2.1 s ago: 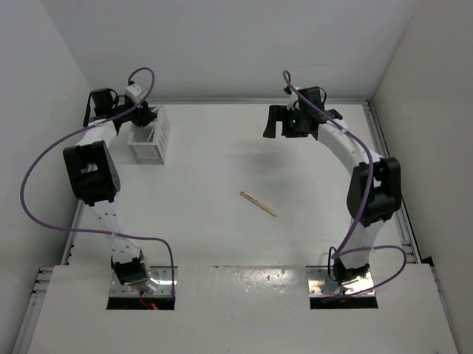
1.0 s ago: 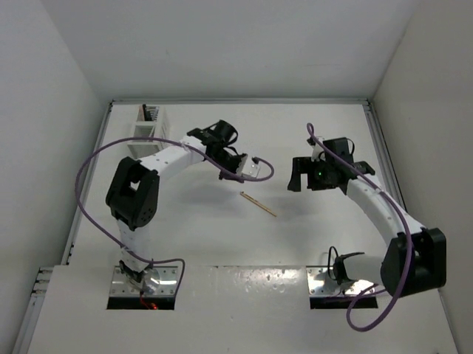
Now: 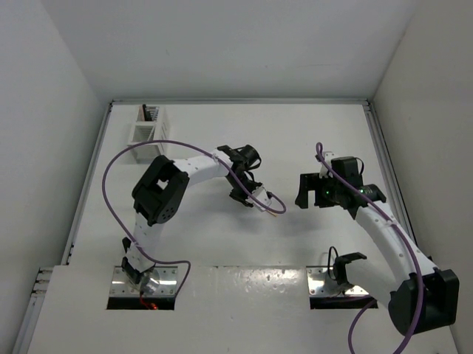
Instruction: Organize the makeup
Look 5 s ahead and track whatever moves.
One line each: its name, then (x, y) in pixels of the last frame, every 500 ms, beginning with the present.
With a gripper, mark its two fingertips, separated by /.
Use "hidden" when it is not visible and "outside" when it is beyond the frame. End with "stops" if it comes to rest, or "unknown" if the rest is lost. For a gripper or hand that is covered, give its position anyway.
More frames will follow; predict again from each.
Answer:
gold makeup pencil: (259, 204) (258, 205) (258, 207) (257, 210) (256, 210) (256, 210) (256, 210) (256, 211) (256, 212) (256, 213) (258, 178)
robot's left gripper: (253, 200)/(248, 205) (254, 198)/(252, 201) (255, 200)/(252, 203) (253, 205)/(249, 209) (256, 203)/(252, 208) (253, 208)/(249, 212) (252, 208)/(248, 212) (253, 207)/(250, 211) (252, 209)/(251, 211) (252, 211)/(252, 211) (258, 183)/(258, 183)

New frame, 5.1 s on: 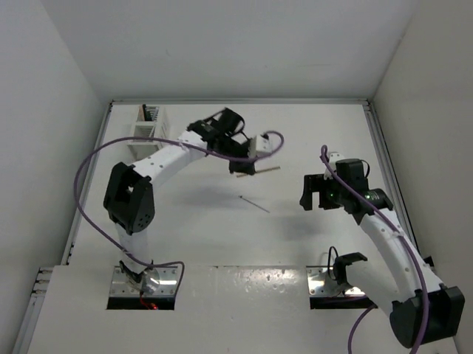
gold makeup pencil: (258, 171) (179, 110) (144, 111) (145, 127) (149, 133) stops
thin silver makeup brush: (254, 204) (254, 204) (254, 204) (254, 204) (254, 204) (254, 204) (254, 204) (254, 204) (256, 195) (196, 121) (170, 111)
robot's left gripper: (253, 172)/(253, 172) (156, 101)/(156, 101) (147, 116)/(147, 116) (141, 128)/(146, 131) (144, 111)/(151, 119) (247, 178)/(245, 189) (253, 193)/(248, 205) (255, 199)/(254, 203) (257, 200)/(257, 200) (206, 118)/(206, 118) (141, 112)/(141, 112)
robot's right gripper: (301, 201)/(325, 199) (274, 174)/(295, 170) (260, 153)/(280, 150) (260, 161)/(281, 157) (270, 167)/(291, 161) (299, 189)/(323, 187) (307, 201)/(333, 200) (310, 205)/(336, 203) (313, 206)/(339, 203) (302, 197)/(327, 195) (271, 167)/(293, 163)

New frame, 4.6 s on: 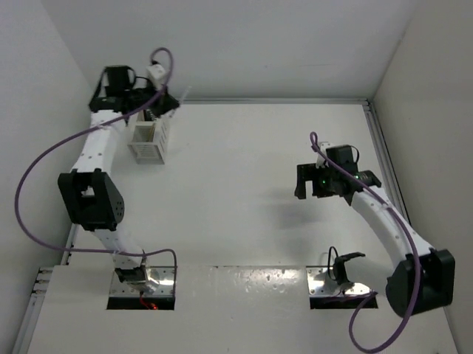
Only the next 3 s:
thin silver makeup brush: (180, 102) (168, 114) (156, 126) (147, 136) stops
robot's left gripper: (180, 104)/(180, 104) (144, 119)/(144, 119) (144, 129)/(146, 130) (125, 121)/(134, 125) (58, 131)/(85, 128) (76, 155)/(101, 151) (79, 157)/(104, 153)
robot's right gripper: (296, 192)/(320, 190) (269, 163)/(290, 159) (267, 162)/(288, 158) (272, 163)/(295, 158) (320, 183)/(346, 185) (325, 186)/(352, 193) (326, 185)/(352, 193)

